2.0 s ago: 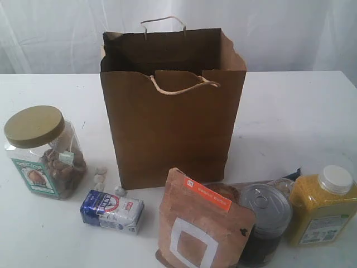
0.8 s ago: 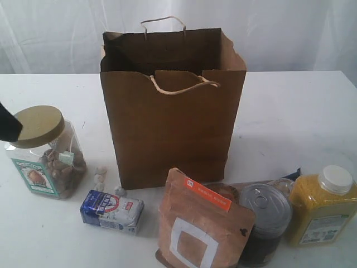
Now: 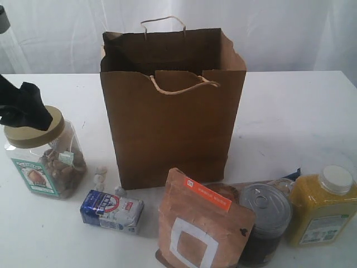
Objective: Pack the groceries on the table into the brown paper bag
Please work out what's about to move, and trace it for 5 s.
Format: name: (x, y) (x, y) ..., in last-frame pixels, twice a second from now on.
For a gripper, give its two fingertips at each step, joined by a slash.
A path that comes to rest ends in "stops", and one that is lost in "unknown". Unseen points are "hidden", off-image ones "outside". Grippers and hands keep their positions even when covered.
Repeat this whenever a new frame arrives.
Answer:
clear nut jar with gold lid: (46, 153) (46, 153) (46, 153) (46, 153) (46, 153) (46, 152) (46, 152) (45, 153) (35, 152) (28, 112) (44, 21)
robot's left gripper: outside/(53, 118) (1, 95)/(58, 106) (4, 100)/(59, 113) (7, 104)/(62, 116) (9, 107)/(64, 116) (13, 119)/(67, 128) (16, 123)/(69, 132) (13, 127)/(66, 136) (7, 128)/(62, 138) outside/(32, 74) outside

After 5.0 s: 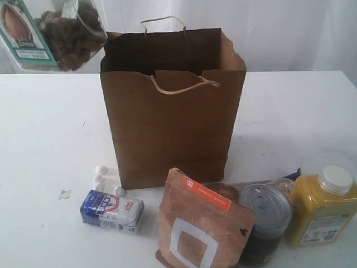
clear nut jar with gold lid: (44, 21) (100, 1) (148, 20) (141, 32) (136, 67) (137, 87) (136, 91) (134, 88) (133, 95) (134, 107) hidden
brown paper bag: (172, 106) (172, 106) (172, 106) (172, 106) (170, 107) (166, 107) (158, 106) (150, 106) (150, 106) (146, 105) (132, 98)
robot's left gripper: outside outside outside outside (119, 34)/(163, 32) (119, 53)/(162, 54) (121, 61)/(163, 61) (115, 50)/(156, 56) (114, 55)/(154, 64) (115, 51)/(155, 59) (118, 50)/(157, 58)

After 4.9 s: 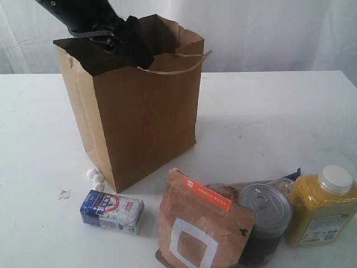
robot's left gripper: (116, 50)/(155, 59) (115, 32)/(156, 38) (90, 2)/(134, 3) outside (40, 73)/(41, 74) (15, 159)/(17, 160) (20, 171)/(22, 172) (12, 240)/(13, 242) outside outside outside
robot's right gripper: outside outside outside outside outside outside outside outside outside outside (327, 184)/(336, 138)

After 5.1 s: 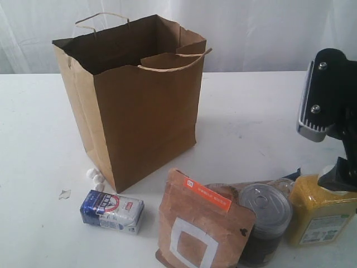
yellow grain bottle with white cap: (324, 207) (324, 207) (324, 207) (324, 211) (325, 217) (324, 159) (280, 47) (216, 2) (177, 11) (162, 25) (157, 56)
robot's right gripper: (326, 185)/(333, 137) (338, 197)/(346, 155) (326, 198)/(333, 163) (329, 222)/(332, 185) (329, 226)/(335, 196) (321, 164)/(342, 140) (271, 28)/(299, 5) outside outside (144, 10)/outside (144, 51)/(164, 34)

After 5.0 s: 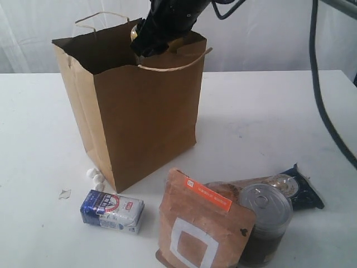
dark can with silver pull-tab lid: (262, 224) (262, 224) (262, 224) (262, 224) (262, 224) (262, 224) (262, 224) (262, 224) (260, 225) (257, 227) (259, 101)
brown pouch with orange label: (202, 223) (202, 223) (202, 223) (202, 223) (202, 223) (202, 223) (202, 223) (202, 224) (197, 223) (190, 222) (193, 222)
robot's right gripper: (144, 51)/(164, 34) (140, 47)/(166, 29) (140, 34)/(168, 15) outside outside (344, 127)/outside (295, 229)/(321, 173) (262, 224)/(287, 174) (246, 237)/(270, 191) (240, 230)/(267, 196) (245, 103)/(284, 69)

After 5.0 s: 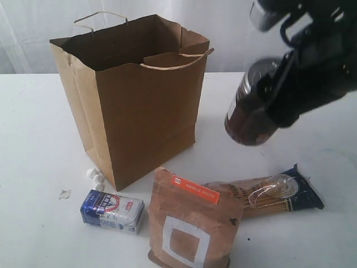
dark can with silver pull-tab lid: (259, 101) (250, 0) (178, 0) (147, 6) (134, 24) (121, 46) (126, 58) (129, 59) (137, 60) (139, 68) (138, 70)
robot's right gripper: (245, 103)/(284, 69) outside outside outside outside (91, 35)/(127, 17) (105, 49)/(141, 34) (108, 50)/(144, 35) (130, 44)/(162, 21) (123, 62)/(149, 33) (123, 63)/(153, 28)

